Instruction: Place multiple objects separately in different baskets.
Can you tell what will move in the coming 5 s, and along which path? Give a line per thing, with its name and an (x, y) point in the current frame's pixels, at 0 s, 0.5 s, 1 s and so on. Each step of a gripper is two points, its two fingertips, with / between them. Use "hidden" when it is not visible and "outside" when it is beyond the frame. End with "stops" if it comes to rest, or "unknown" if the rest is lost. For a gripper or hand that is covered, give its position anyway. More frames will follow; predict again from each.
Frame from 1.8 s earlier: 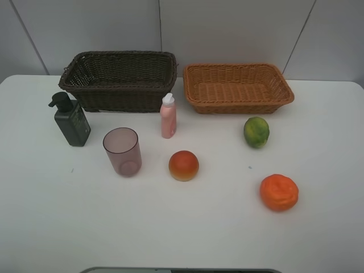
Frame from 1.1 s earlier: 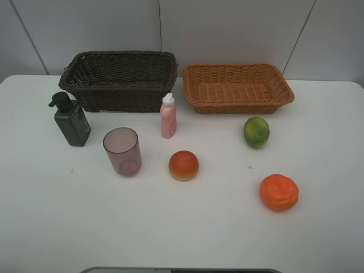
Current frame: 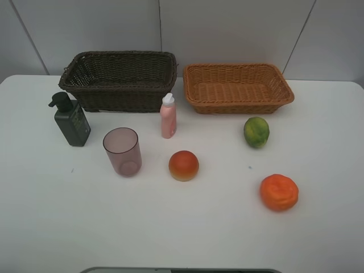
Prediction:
right gripper: outside outside outside outside outside (278, 118)/(320, 120) (248, 122)/(288, 120) (235, 128)/(272, 124) (234, 137)/(269, 134) (238, 141)/(267, 137) (240, 142)/(266, 138)

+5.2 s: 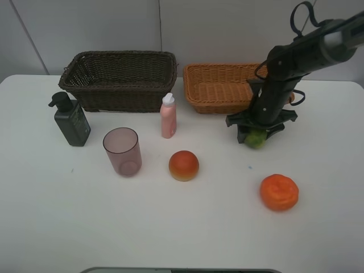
green mango: (256, 133) (261, 130) (269, 103) (263, 82) (253, 83) (247, 83) (247, 83) (247, 83) stops
right gripper: (240, 142)/(266, 138) (245, 141)/(272, 136) (251, 114)/(281, 108) (247, 91)/(276, 85) (238, 89)/(263, 85) (234, 85)/(259, 82) (233, 79)/(264, 75) (239, 83)/(276, 79) (257, 122)/(300, 117) (265, 170)/(310, 161) (264, 188)/(308, 180)

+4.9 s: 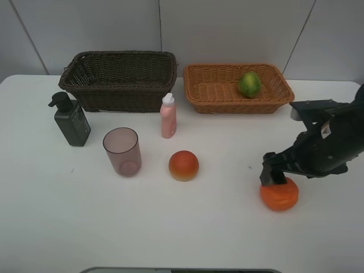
orange tangerine: (279, 192) (279, 192) (279, 192) (280, 192) (280, 188) (279, 181) (278, 171) (257, 106) (234, 71) (222, 73) (218, 78)
right gripper: (264, 185)/(309, 177) (261, 198)/(303, 189) (258, 202)/(301, 194) (260, 200)/(300, 192) (260, 196)/(299, 188) (258, 189)/(298, 180) (256, 179)/(296, 170) (239, 115)/(274, 104) (218, 77)/(250, 69) (207, 77)/(235, 70) (205, 78)/(235, 72)

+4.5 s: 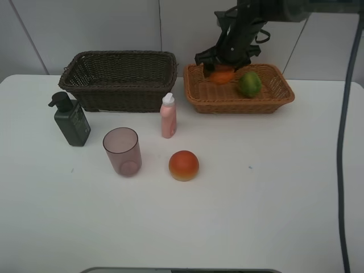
orange tangerine: (221, 73) (218, 78) (215, 83) (213, 86) (212, 86) hidden hidden hidden hidden hidden hidden
right gripper: (206, 77)/(234, 71) (204, 79)/(235, 72) (202, 80)/(236, 74) (198, 82)/(231, 71) (184, 105)/(211, 84) (180, 154)/(191, 142) (181, 179)/(190, 162) (180, 186)/(189, 167) (180, 188)/(189, 169) (183, 186)/(189, 170) (183, 186)/(189, 170)

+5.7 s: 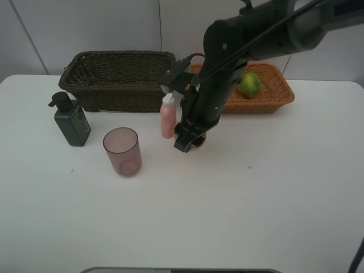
red-yellow peach: (190, 135) (224, 98) (251, 69) (240, 79) (236, 83) (235, 89) (233, 93) stops
right gripper: (181, 151)/(199, 141) (212, 109)/(236, 103) (237, 75)/(265, 72) (228, 84)/(253, 82) (225, 86)/(250, 83) (224, 84)/(254, 81) (226, 82)/(260, 78) (241, 78)/(281, 74) (308, 80)/(351, 81) outside outside

